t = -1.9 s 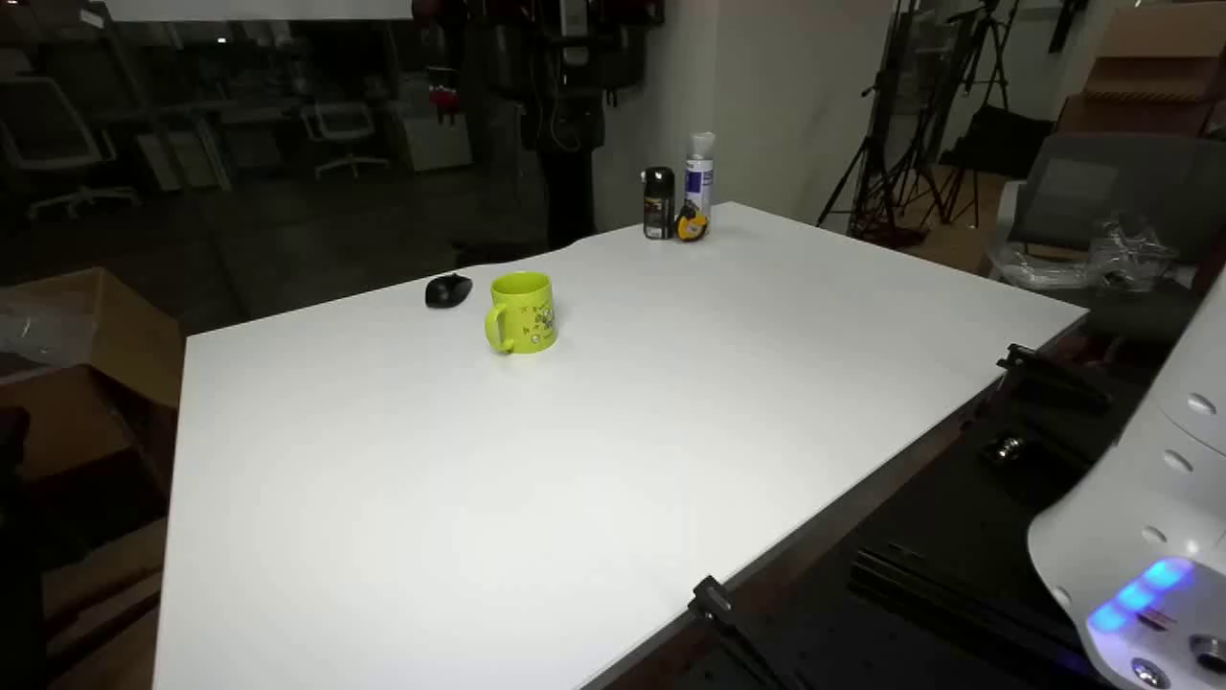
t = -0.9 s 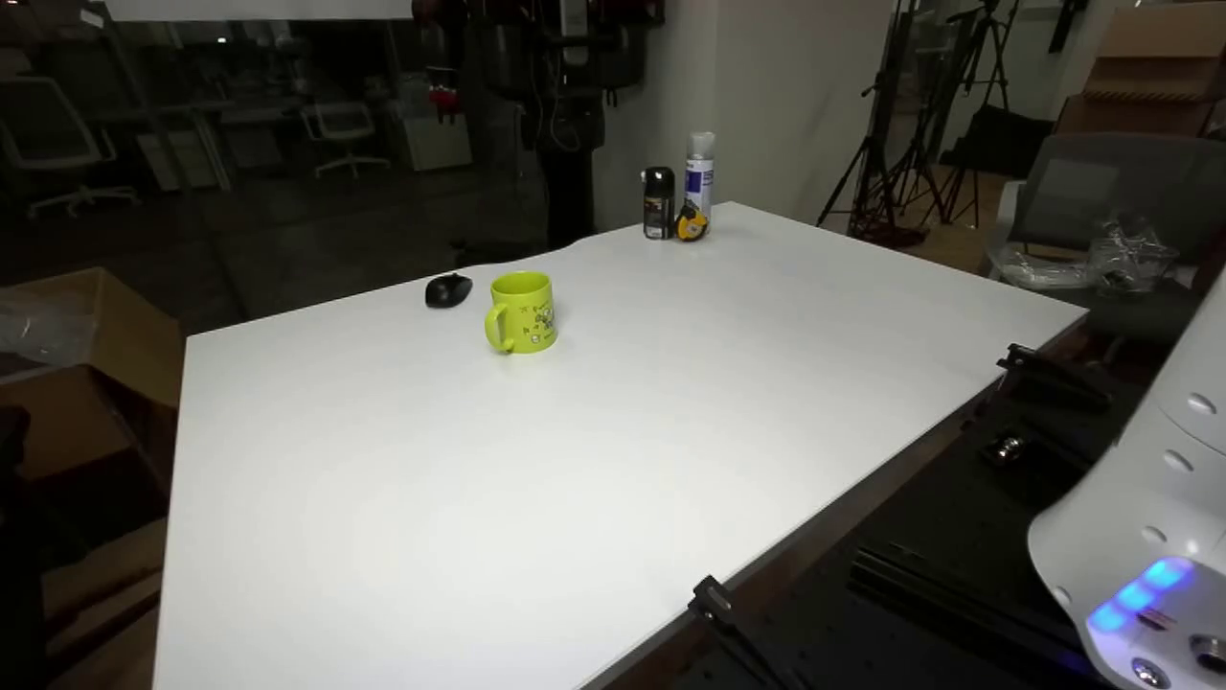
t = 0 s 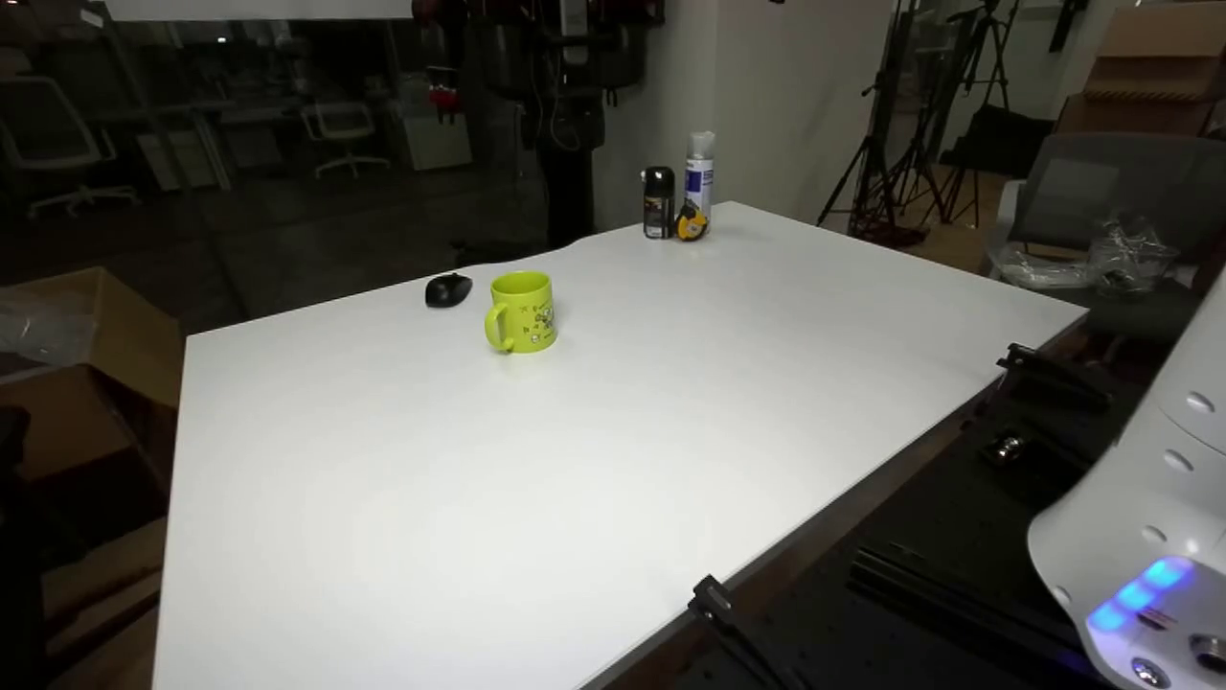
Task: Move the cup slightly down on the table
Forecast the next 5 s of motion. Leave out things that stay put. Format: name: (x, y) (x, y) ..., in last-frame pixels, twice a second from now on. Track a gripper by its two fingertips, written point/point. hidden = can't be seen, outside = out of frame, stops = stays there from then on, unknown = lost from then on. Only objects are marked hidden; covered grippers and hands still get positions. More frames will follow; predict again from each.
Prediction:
gripper: outside/(779, 0) outside (717, 70)/(662, 63) (703, 87)/(650, 85) (672, 150)/(624, 157) (652, 181)/(608, 193) (641, 193)/(601, 208) (606, 215)/(573, 235) (595, 225)/(566, 247) (556, 236)/(534, 260) (549, 239)/(526, 264)

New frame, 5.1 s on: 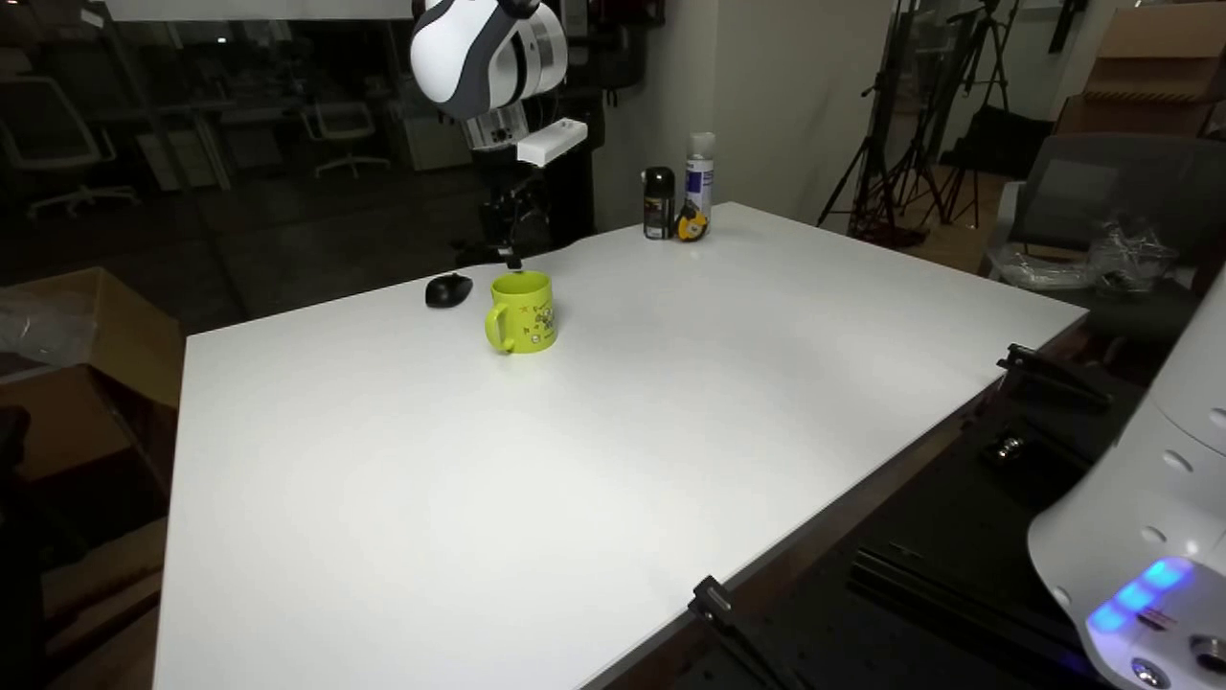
gripper: (544, 241)/(517, 265) (531, 247)/(498, 270) (502, 249)/(463, 273) (499, 258)/(460, 283) (482, 287)/(433, 317) (485, 290)/(432, 322) (518, 286)/(473, 318) (549, 271)/(519, 306) (563, 266)/(551, 300) (566, 236)/(575, 261) (525, 221)/(521, 246)

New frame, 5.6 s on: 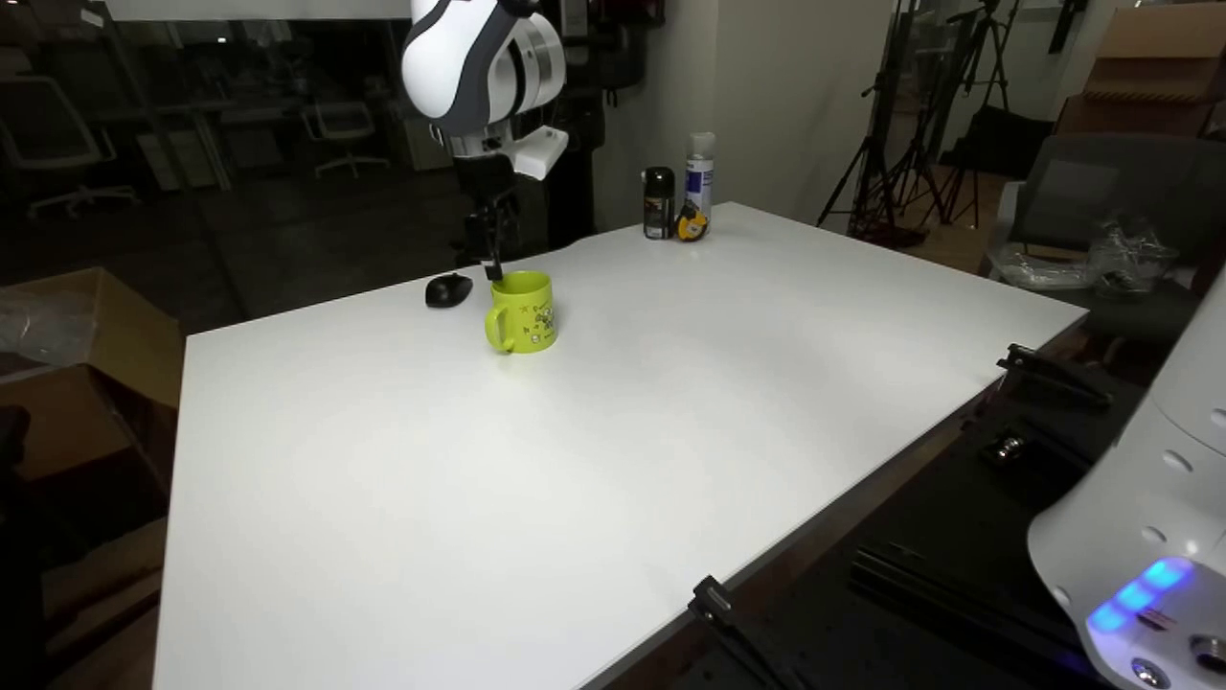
lime green mug: (521, 312) (521, 310) (521, 310) (521, 310) (530, 312) (540, 314) (541, 312) (545, 308) (566, 329) (594, 346) (639, 344)
gripper: (514, 248)/(497, 276) (522, 249)/(499, 277) (538, 258)/(512, 283) (555, 270)/(530, 291) (557, 282)/(546, 291) (555, 288)/(552, 291) (555, 288)/(552, 291) (563, 283)/(560, 285) (590, 303)/(586, 305) (621, 321)/(616, 324) (671, 323)/(665, 325)

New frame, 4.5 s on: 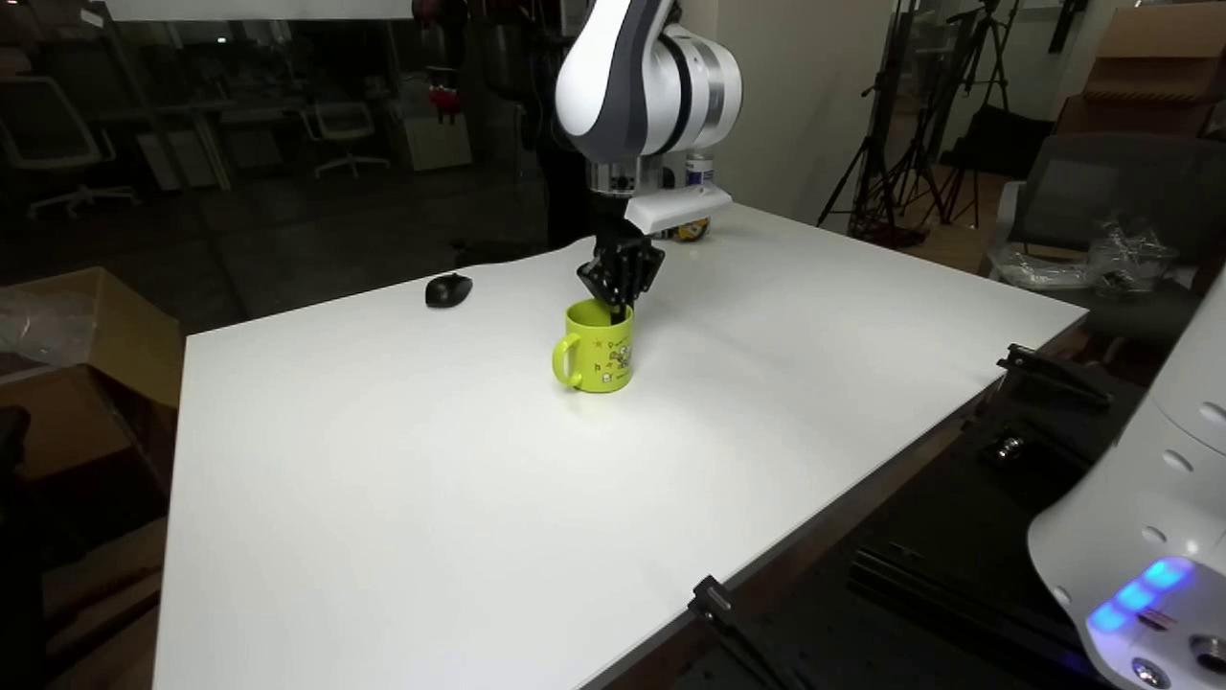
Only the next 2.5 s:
lime green mug: (596, 347) (643, 343) (676, 345) stops
gripper: (623, 322)/(619, 324) (675, 323)/(669, 325) (712, 326)/(705, 327) (720, 325)/(691, 328) (737, 306)/(680, 311) (737, 276)/(679, 286)

